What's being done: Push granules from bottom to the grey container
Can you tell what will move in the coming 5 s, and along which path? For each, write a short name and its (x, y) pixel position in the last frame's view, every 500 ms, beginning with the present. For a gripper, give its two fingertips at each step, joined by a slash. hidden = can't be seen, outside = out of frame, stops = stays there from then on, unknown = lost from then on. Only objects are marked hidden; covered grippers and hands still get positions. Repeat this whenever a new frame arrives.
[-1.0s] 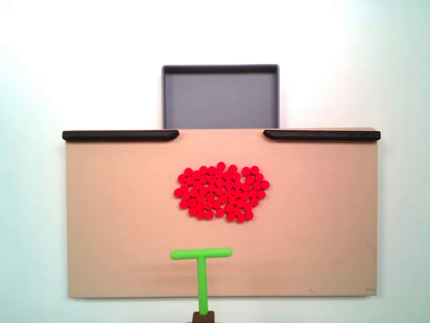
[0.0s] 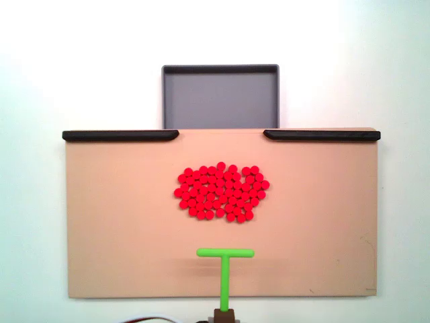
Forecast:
green T-shaped pusher with brown handle: (225, 293) (227, 293) (229, 293) (228, 293) (229, 293) (235, 305) (235, 303) (234, 297) (232, 288) (235, 281) (236, 281)
black robot gripper: (209, 322)/(239, 322) (212, 322)/(243, 322) (215, 322)/(246, 322) (214, 321)/(245, 321) (215, 321)/(246, 321) outside outside (220, 320)/(247, 320) (220, 312)/(247, 312) (224, 304)/(250, 304) (224, 304)/(251, 304)

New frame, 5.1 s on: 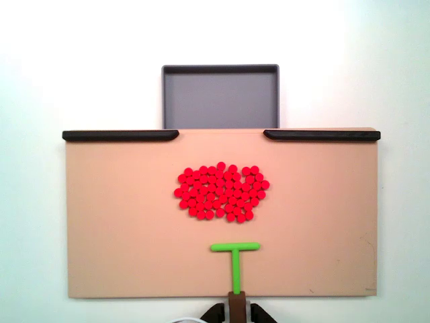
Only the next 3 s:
green T-shaped pusher with brown handle: (236, 281) (235, 267) (234, 253) (233, 239) (233, 224) (230, 245) (228, 296)
pile of red granules: (221, 192) (221, 189) (221, 187) (220, 183) (220, 176) stops
black robot gripper: (224, 304)/(251, 304) (223, 290)/(250, 289) (223, 275)/(250, 275) (223, 260)/(249, 260) (222, 245)/(248, 244) (220, 246)/(247, 245) outside

